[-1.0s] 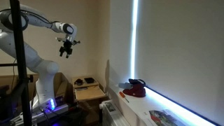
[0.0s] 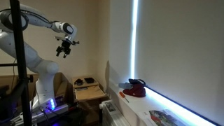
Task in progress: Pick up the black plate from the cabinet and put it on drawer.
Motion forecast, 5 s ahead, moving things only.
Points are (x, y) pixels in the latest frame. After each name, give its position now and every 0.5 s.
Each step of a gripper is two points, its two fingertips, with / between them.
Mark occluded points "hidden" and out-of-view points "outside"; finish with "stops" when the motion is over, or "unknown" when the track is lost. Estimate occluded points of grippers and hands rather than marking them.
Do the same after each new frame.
gripper: (65, 58)/(58, 56) (63, 58)/(57, 56) (70, 53)/(67, 51) (76, 50)/(74, 48) (72, 59)/(69, 58) (79, 61)/(77, 61) (80, 64)/(79, 63) (83, 73)/(81, 72) (83, 74)/(82, 73) (85, 79)/(85, 77) (88, 80)/(88, 78)

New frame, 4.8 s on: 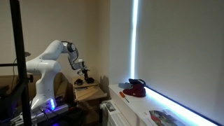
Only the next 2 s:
gripper: (87, 80)/(87, 78) (86, 82)/(87, 79) (87, 86)/(88, 83) (87, 85)/(88, 84) (89, 84)/(89, 84)

